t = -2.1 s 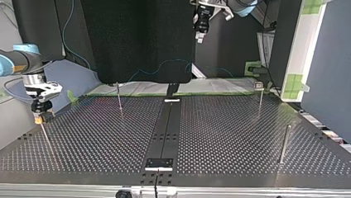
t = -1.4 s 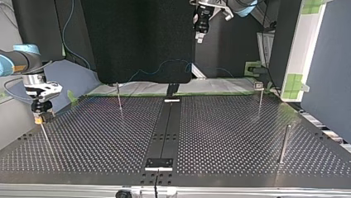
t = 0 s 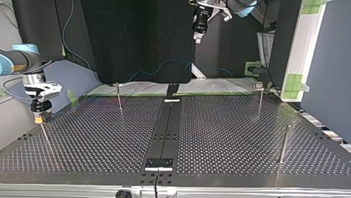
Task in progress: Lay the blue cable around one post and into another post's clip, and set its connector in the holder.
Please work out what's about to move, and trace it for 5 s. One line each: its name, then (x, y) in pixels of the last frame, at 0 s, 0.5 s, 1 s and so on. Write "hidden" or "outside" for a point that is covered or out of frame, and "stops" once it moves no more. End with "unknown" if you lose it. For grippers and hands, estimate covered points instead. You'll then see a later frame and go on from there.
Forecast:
robot's left gripper: (197, 40) (182, 44) (169, 39) (155, 32) (148, 28) (146, 36) (144, 41) (140, 43) (142, 52) stops

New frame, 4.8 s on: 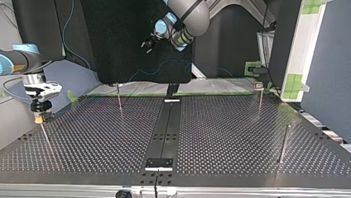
blue cable: (143, 71) (143, 71) (143, 71) (143, 74) (142, 77) (143, 78) (145, 78) (145, 79) (146, 79) (145, 82) (145, 89)
robot's left gripper: (145, 50) (137, 56) (139, 72) (129, 77) (124, 88) (127, 89) (132, 88) (133, 88) (134, 89) (135, 88) (138, 95)

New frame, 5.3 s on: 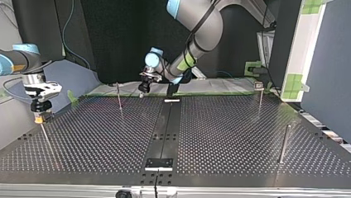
blue cable: (144, 92) (147, 97) (150, 101) (154, 105) (158, 108) (162, 109) (165, 103) (167, 95) (168, 86) (169, 91) (171, 99)
robot's left gripper: (141, 97) (146, 102) (153, 105) (162, 110) (173, 114) (186, 117) (190, 110) (200, 102) (208, 93) (210, 106) (225, 119)

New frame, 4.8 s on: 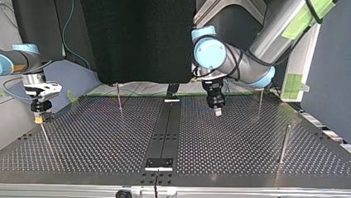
blue cable: (170, 96) (173, 102) (177, 101) (181, 98) (185, 95) (185, 95) (185, 99) (186, 101) (187, 103) stops
robot's left gripper: (218, 114) (236, 126) (270, 130) (282, 123) (309, 120) (301, 130) (305, 134) (319, 139) (319, 149) (323, 154) (335, 154)

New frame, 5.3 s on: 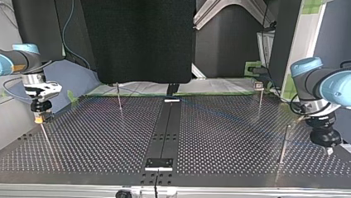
robot's left gripper: (328, 152) (326, 150) (309, 143) (304, 142) (297, 142) (291, 135) (282, 123) (276, 116) (276, 106) (274, 100) (260, 83)

